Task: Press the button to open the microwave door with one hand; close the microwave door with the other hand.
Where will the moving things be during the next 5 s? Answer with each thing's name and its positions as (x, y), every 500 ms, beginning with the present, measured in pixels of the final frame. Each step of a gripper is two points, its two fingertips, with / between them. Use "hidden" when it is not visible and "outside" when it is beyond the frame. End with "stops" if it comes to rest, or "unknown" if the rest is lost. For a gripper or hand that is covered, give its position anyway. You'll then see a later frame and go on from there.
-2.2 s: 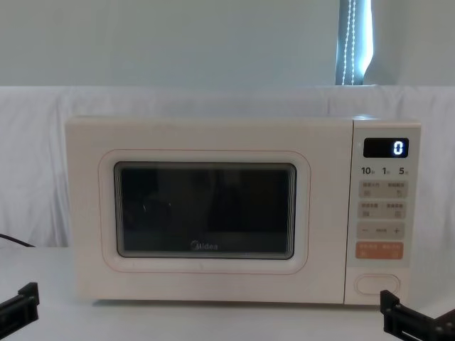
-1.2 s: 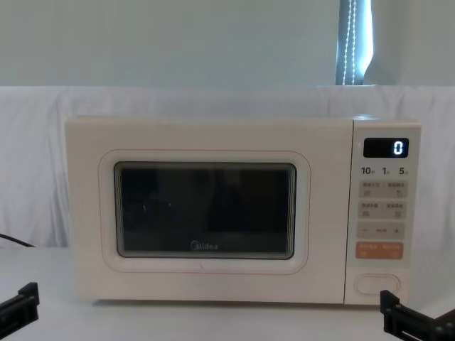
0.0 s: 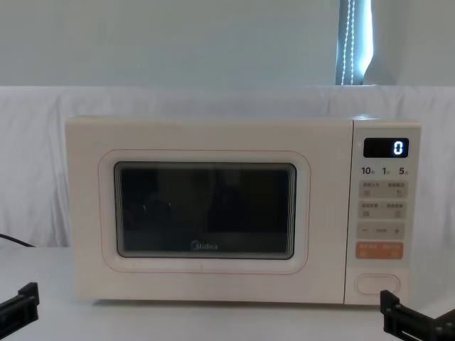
right gripper: (385, 300)/(454, 300) (398, 297)/(447, 292) (412, 294)/(438, 289) (425, 294)/(432, 292) (424, 293)/(432, 292) (418, 288)/(425, 286) (405, 283)/(413, 282) (393, 278)/(400, 277) (385, 284)/(392, 282) (376, 288)/(383, 286) (372, 287)/(379, 286)

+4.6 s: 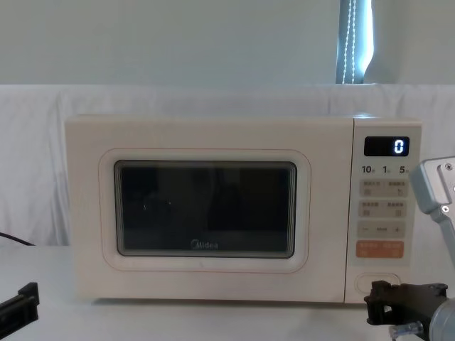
cream microwave door with window: (210, 210) (210, 210) (210, 210) (210, 210) (210, 209) (209, 209) (188, 215) (163, 223) (137, 231) (109, 234) (109, 234)
right gripper: (375, 288)/(382, 287) (372, 286)/(379, 286) (373, 285)/(380, 284) (373, 284)/(380, 283) (373, 283)/(380, 282) (373, 282)/(380, 281) (372, 281)/(380, 281) (372, 281)/(379, 280) (371, 280)/(378, 279) (375, 281)/(382, 281) (406, 280)/(417, 278)

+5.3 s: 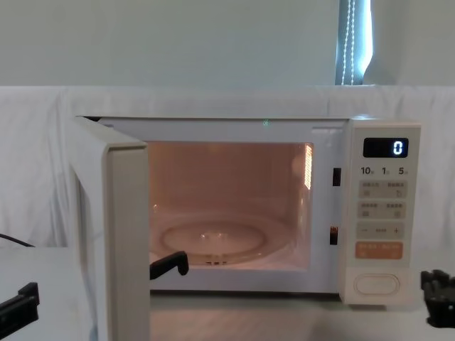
left gripper: (33, 292)/(0, 293) (33, 292)/(0, 293) (33, 292)/(0, 293) (33, 292)/(0, 293) (33, 292)/(0, 293) (33, 292)/(0, 293) (33, 292)/(0, 293) (33, 292)/(0, 293) (31, 292)/(0, 292) (18, 291)/(0, 291) outside
right gripper: (424, 279)/(438, 277) (437, 284)/(454, 283) (439, 289)/(454, 289) stops

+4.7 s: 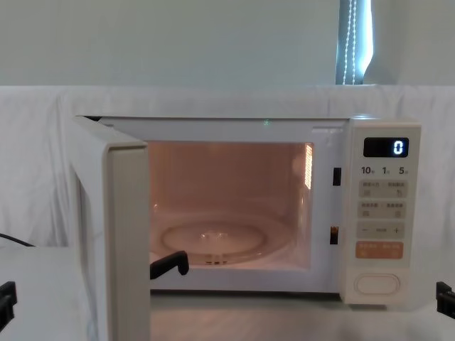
cream microwave door with window: (109, 234) (109, 234) (109, 234) (109, 234) (109, 234) (109, 234) (133, 234) (164, 233) (196, 231) (210, 226) (214, 221)
left gripper: (11, 291)/(0, 291) outside outside outside (11, 160)/(8, 158) (52, 156)/(49, 154) (97, 157)/(93, 154) (132, 150)/(129, 148) (166, 142)/(162, 139) (198, 147)/(195, 143) (210, 152)/(207, 148)

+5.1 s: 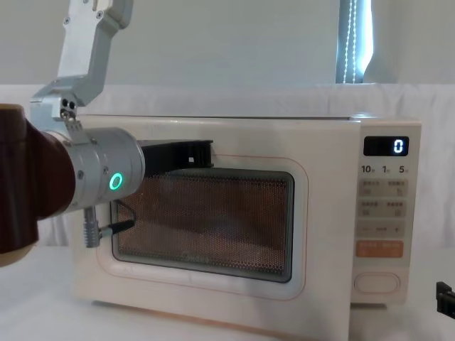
cream microwave door with window: (215, 220) (214, 217) (213, 214) (213, 212) stops
left gripper: (211, 153)/(208, 149) (214, 150)/(212, 146) (218, 146)/(215, 142) (222, 146)/(219, 142) (223, 147)/(220, 143) (224, 149)/(221, 145) (225, 149)/(222, 145) (218, 146)/(215, 142) (185, 136)/(182, 131) (140, 141)/(137, 137) (85, 172)/(79, 168)

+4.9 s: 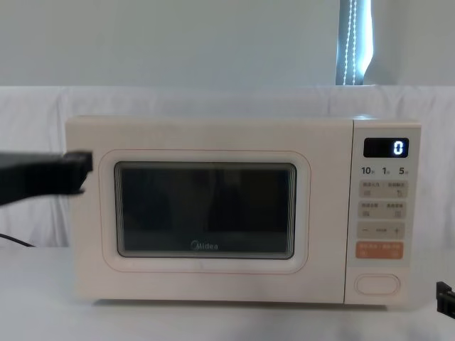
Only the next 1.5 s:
left gripper: (91, 163)/(85, 160) (63, 205)/(56, 202) (35, 246)/(26, 245) (18, 271)/(9, 270)

